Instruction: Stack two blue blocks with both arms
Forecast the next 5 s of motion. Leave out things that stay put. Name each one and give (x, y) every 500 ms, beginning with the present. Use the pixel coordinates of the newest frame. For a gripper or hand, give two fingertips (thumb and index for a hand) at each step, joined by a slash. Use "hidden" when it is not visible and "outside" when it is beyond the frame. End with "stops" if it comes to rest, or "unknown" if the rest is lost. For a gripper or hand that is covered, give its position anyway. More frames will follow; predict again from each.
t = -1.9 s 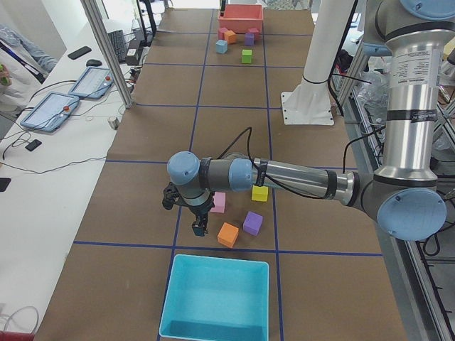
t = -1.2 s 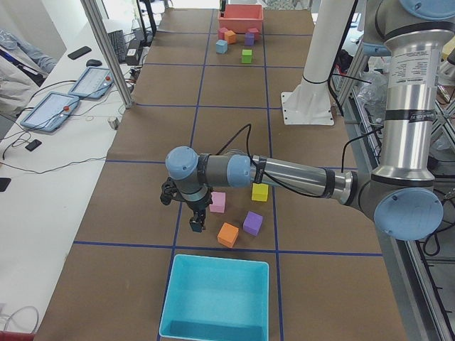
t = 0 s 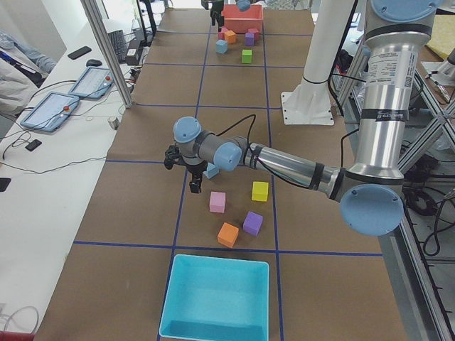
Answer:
robot's left gripper: (200, 188)/(206, 169) (204, 173)/(210, 156) (206, 162)/(213, 147) (206, 159)/(213, 144) (206, 158)/(214, 144) (204, 159)/(213, 146) (202, 161)/(212, 148) (201, 160)/(211, 147) (200, 162)/(211, 150) stops
robot's right gripper: (220, 33)/(213, 27) (219, 38)/(212, 32) (220, 41)/(212, 36) (221, 43)/(213, 38) (221, 44)/(213, 39) (221, 44)/(212, 39) (221, 44)/(212, 40) (223, 46)/(213, 42) stops

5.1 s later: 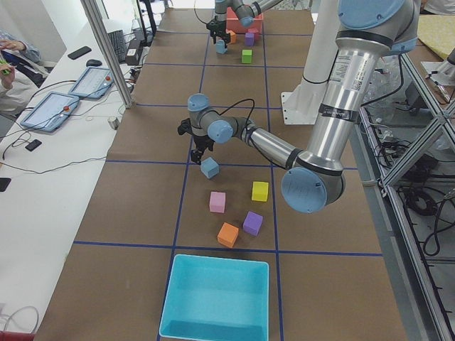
hand on the left: (19, 44)/(25, 48) (18, 35)/(24, 39) (23, 31)/(30, 37) (30, 31)/(37, 37) (36, 32)/(43, 38) stops
hand on the right: (7, 67)/(14, 68) (26, 61)/(33, 63) (61, 60)/(68, 58) (85, 62)/(93, 58) (92, 64)/(99, 61) stops
robot's left gripper: (199, 164)/(211, 152) (199, 165)/(210, 153) (198, 166)/(209, 154) (195, 168)/(207, 157) (198, 169)/(209, 158) (200, 170)/(211, 159) (200, 168)/(212, 156) (200, 168)/(212, 157) (201, 171)/(213, 160) (203, 173)/(212, 163) (205, 172)/(211, 165)

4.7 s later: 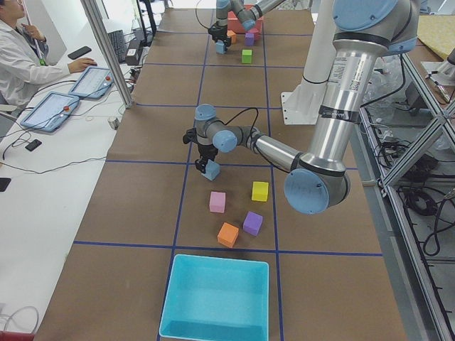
light blue block: (210, 170) (210, 167) (210, 163) (210, 156) (208, 138) (207, 125) (206, 118) stops
light blue block: (221, 47) (221, 46) (220, 45) (219, 42) (214, 46) hidden hidden (220, 97) (221, 99) (222, 101) (223, 103)
hand on the right: (89, 67)/(97, 63) (89, 67)/(97, 63) (89, 67)/(97, 63) (87, 62)/(95, 57) (105, 47)/(113, 43) (107, 44)/(115, 40) (93, 51)/(101, 47) (90, 61)/(98, 58) (89, 66)/(97, 63) stops
robot's left gripper: (204, 173)/(212, 164) (205, 171)/(211, 164) (204, 166)/(210, 159) (204, 152)/(209, 144) (204, 135)/(206, 126) (203, 126)/(204, 117) stops
robot's right gripper: (226, 51)/(217, 47) (225, 51)/(218, 48) (225, 50)/(218, 48) (222, 45)/(216, 41) (215, 51)/(210, 46) (215, 64)/(212, 60) (214, 83)/(213, 77) (216, 98)/(216, 92) (221, 105)/(221, 98) stops

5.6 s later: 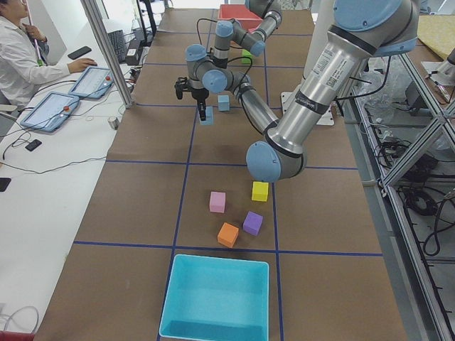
light blue block: (206, 116) (213, 102) (218, 94) (222, 93) (223, 93) (223, 93) (222, 94) (222, 94) hidden hidden hidden
hand on the left: (37, 33)/(45, 39) (37, 33)/(45, 39) (37, 33)/(45, 39) (37, 33)/(45, 39) (37, 34)/(45, 40) (36, 34)/(44, 40) (31, 34)/(39, 40) (27, 34)/(36, 40) stops
hand on the right: (89, 66)/(97, 63) (89, 66)/(97, 63) (89, 66)/(97, 63) (89, 66)/(97, 63) (89, 66)/(97, 63) (81, 70)/(88, 67) (55, 81)/(62, 80) (33, 89)/(39, 91) (30, 76)/(37, 79) (28, 62)/(35, 68) (30, 59)/(38, 63)
robot's left gripper: (204, 119)/(203, 111) (208, 104)/(206, 96) (216, 98)/(215, 91) (220, 98)/(219, 91) (221, 98)/(220, 91) (219, 98)/(219, 89) (218, 96)/(218, 84) (213, 96)/(213, 84) (203, 113)/(206, 99) (179, 149)/(190, 135) (181, 199)/(191, 178)
robot's right gripper: (215, 89)/(215, 81) (207, 73)/(207, 66) (206, 69)/(205, 62) (206, 69)/(205, 61) (206, 69)/(206, 61) (206, 69)/(206, 61) (206, 69)/(205, 61) (205, 64)/(204, 57) (202, 48)/(202, 41) (208, 21)/(207, 14) (220, 5)/outside

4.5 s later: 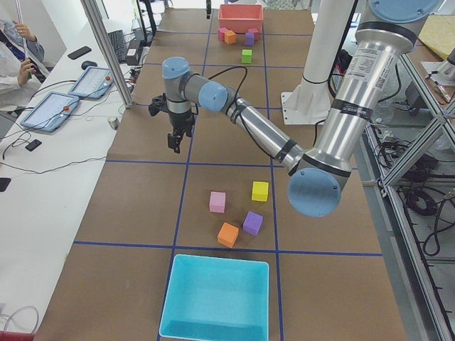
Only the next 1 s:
hand on the right: (28, 61)/(35, 67) (30, 59)/(38, 62) (32, 56)/(41, 58)
robot's left gripper: (178, 153)/(189, 138) (183, 202)/(192, 181) (198, 234)/(205, 210)
robot's right gripper: (208, 19)/(208, 12) (221, 5)/outside (225, 3)/outside

